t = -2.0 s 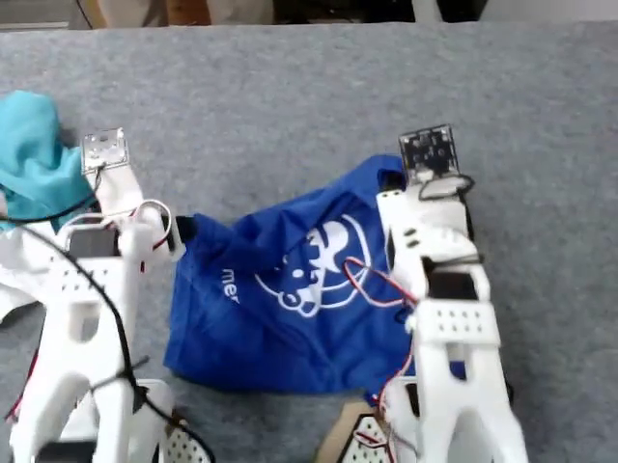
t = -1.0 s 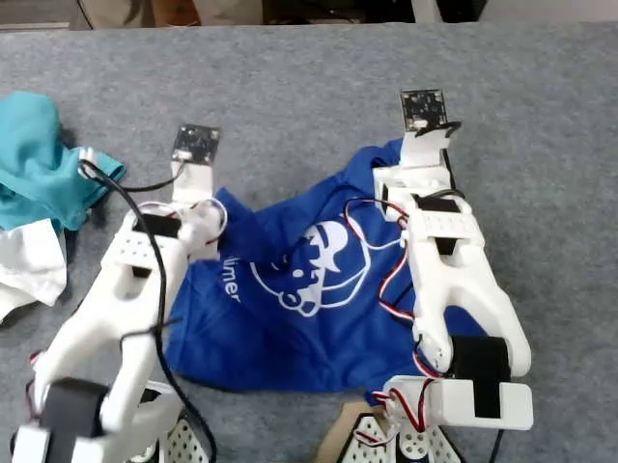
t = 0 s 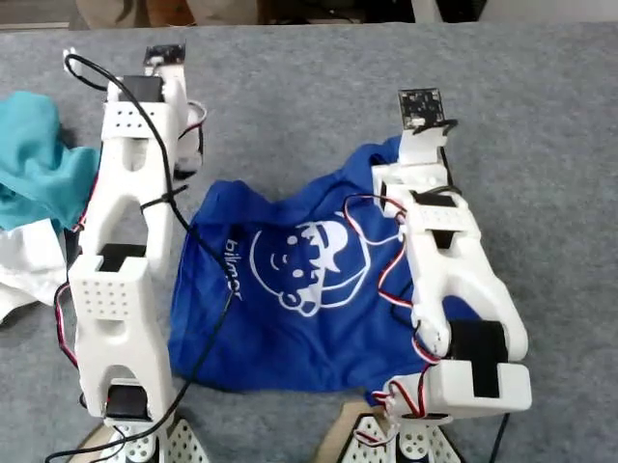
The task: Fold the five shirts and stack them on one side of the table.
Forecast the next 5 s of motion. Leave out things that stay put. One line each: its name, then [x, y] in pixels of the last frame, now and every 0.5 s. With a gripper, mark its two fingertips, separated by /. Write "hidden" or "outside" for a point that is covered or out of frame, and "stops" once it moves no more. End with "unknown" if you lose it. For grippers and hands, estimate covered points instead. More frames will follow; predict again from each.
left gripper: [172, 177]/[191, 172] [181, 222]/[200, 224] [196, 212]/[222, 204] [199, 203]/[212, 197] [202, 200]/[210, 195] [204, 195]/[212, 190] [205, 185]/[214, 179] [206, 175]/[216, 169] [190, 177]/[218, 158] [199, 187]/[224, 170] [206, 175]/[217, 168]

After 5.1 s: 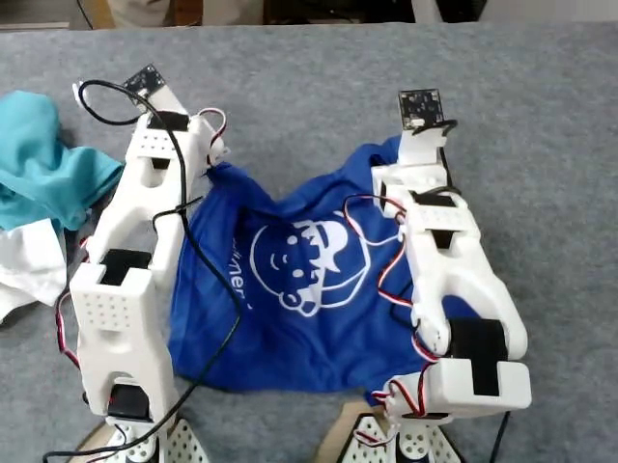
blue printed T-shirt: [323, 279] [324, 264] [341, 244] [369, 221] [385, 209] [374, 204] [348, 203] [338, 211] [329, 218] [323, 223] [323, 227]
left gripper: [207, 172]/[214, 167] [190, 134]/[199, 130] [142, 122]/[153, 118] [73, 128]/[86, 124] [21, 137]/[34, 137] [41, 123]/[54, 123] [86, 113]/[97, 112] [116, 130]/[126, 128] [147, 147]/[156, 144] [173, 177]/[182, 175] [183, 221]/[192, 220]
right gripper: [404, 164]/[413, 163] [431, 130]/[442, 129] [485, 106]/[498, 105] [556, 88]/[570, 88] [610, 66]/[616, 69] outside [543, 41]/[559, 39] [504, 72]/[517, 68] [464, 102]/[474, 98] [444, 138]/[452, 132] [445, 193]/[453, 187]

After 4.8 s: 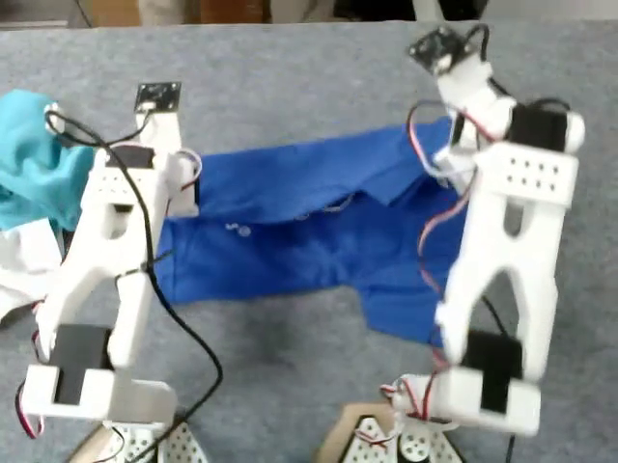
blue printed T-shirt: [323, 224] [323, 231] [323, 238] stops
left gripper: [184, 206]/[193, 205] [182, 244]/[190, 243] [177, 263]/[185, 262] [177, 278]/[185, 277] [176, 287]/[195, 284] [166, 257]/[195, 249] [160, 208]/[180, 198] [177, 198]/[196, 191] [172, 190]/[193, 183] [167, 182]/[190, 174] [158, 173]/[181, 165]
right gripper: [449, 163]/[458, 157] [438, 237]/[446, 231] [453, 281]/[461, 275] [447, 296]/[455, 290] [443, 308]/[457, 296] [438, 290]/[464, 269] [439, 231]/[468, 212] [447, 175]/[473, 162] [444, 169]/[470, 159] [442, 163]/[468, 156] [442, 159]/[467, 154]

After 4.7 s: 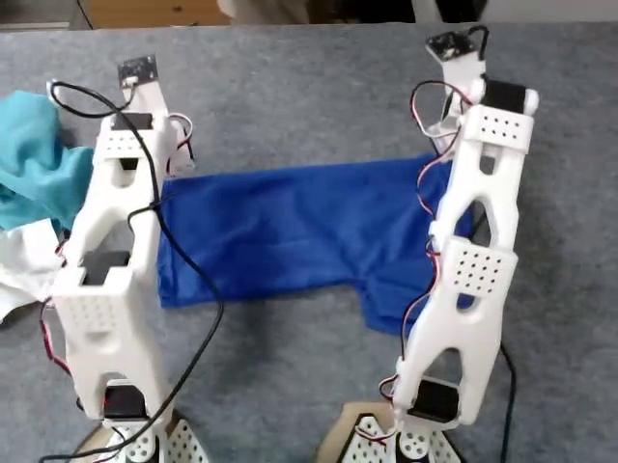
left gripper: [165, 178]/[189, 171] [154, 169]/[175, 162] [150, 158]/[170, 151] [156, 153]/[176, 147] [157, 186]/[173, 180] [157, 218]/[170, 213] [158, 244]/[167, 239] stops
right gripper: [441, 160]/[467, 154] [443, 159]/[467, 153] [457, 155]/[482, 146] [481, 160]/[505, 143] [458, 215]/[480, 195] [435, 270]/[455, 247] [417, 316]/[434, 289] [415, 325]/[429, 294] [413, 333]/[424, 298] [410, 336]/[421, 301] [407, 337]/[418, 304]

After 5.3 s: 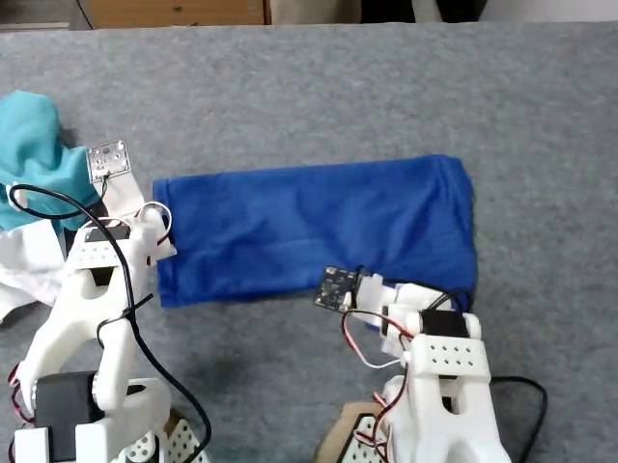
blue printed T-shirt: [322, 238] [322, 238] [322, 238] [322, 238] [322, 238] [322, 238] [322, 238] [318, 234] [309, 226] [301, 222] [301, 222]
right gripper: [405, 338]/[416, 306] [409, 328]/[423, 298] [401, 334]/[411, 307] [399, 339]/[407, 315] [403, 335]/[408, 320] [410, 327]/[413, 317] [417, 318]/[420, 308] [416, 285]/[419, 276] [412, 229]/[414, 220] [385, 200]/[387, 190] [405, 196]/[408, 178]

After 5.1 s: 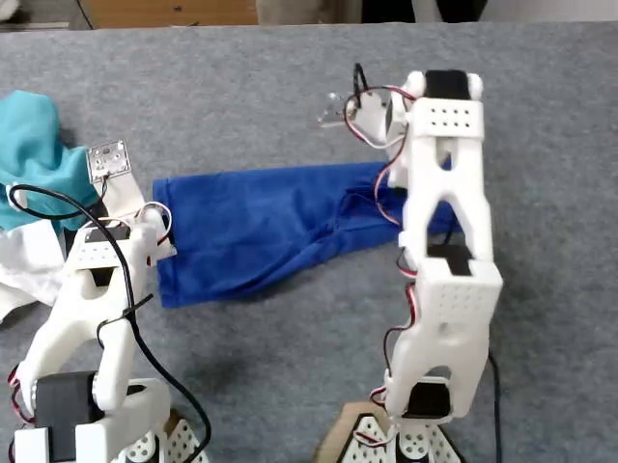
right gripper: [410, 197]/[413, 176] [405, 211]/[408, 191] [398, 184]/[404, 168] [382, 179]/[389, 162] [368, 171]/[380, 156] [380, 176]/[389, 160] [376, 196]/[386, 182] [397, 199]/[408, 186] [419, 203]/[429, 191] [432, 190]/[441, 180] [439, 181]/[448, 173]

